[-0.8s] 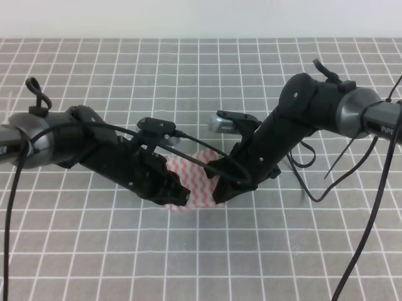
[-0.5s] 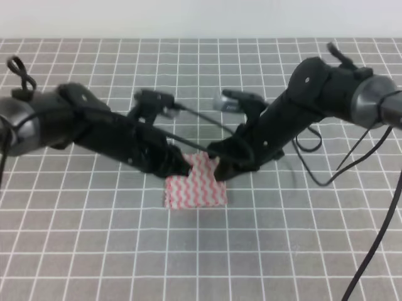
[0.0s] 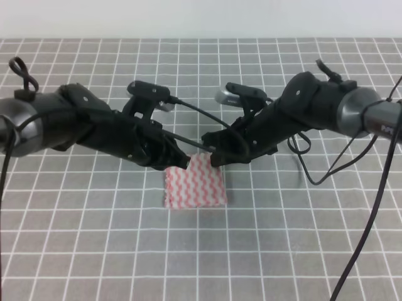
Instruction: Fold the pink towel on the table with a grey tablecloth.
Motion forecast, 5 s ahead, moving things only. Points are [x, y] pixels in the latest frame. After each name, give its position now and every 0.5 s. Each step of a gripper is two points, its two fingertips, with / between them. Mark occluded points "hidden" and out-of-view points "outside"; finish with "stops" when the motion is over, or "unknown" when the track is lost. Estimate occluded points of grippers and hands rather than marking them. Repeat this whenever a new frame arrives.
left gripper: [185, 168]/[190, 159] [182, 162]/[187, 154] [114, 176]/[106, 138] [54, 204]/[38, 174] [16, 235]/[0, 221] [11, 251]/[0, 242] stops
right gripper: [213, 164]/[203, 138] [214, 149]/[204, 129] [236, 134]/[227, 114] [311, 185]/[292, 152] [368, 231]/[341, 186] outside outside outside outside outside outside

